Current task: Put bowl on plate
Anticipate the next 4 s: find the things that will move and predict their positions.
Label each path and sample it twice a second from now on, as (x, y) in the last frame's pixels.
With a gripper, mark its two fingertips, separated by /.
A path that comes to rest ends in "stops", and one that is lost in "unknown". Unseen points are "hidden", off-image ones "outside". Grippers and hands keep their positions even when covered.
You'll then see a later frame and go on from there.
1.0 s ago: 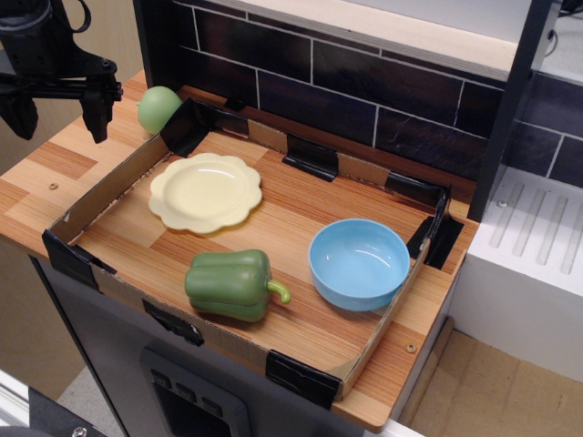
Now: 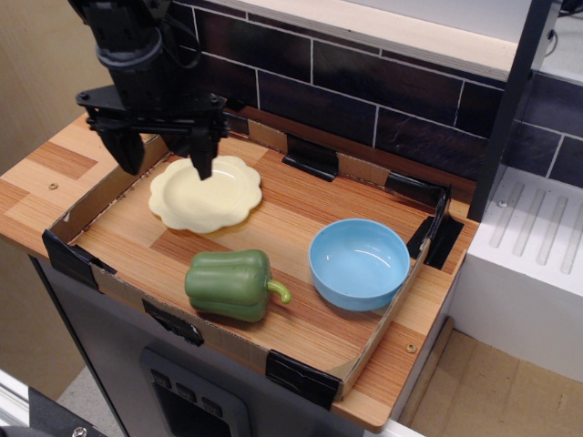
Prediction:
light blue bowl: (359, 264) (359, 264) (359, 264) (358, 264) (315, 229) (211, 177) (184, 159) (185, 167) (187, 171)
black robot gripper: (133, 174)/(205, 178) (226, 201)/(297, 211) (277, 236)/(347, 255) (295, 261)/(324, 269) (260, 236)/(275, 238) (160, 195)/(177, 192) (138, 181)/(155, 177) (132, 180)/(159, 173) (107, 154)/(176, 142)

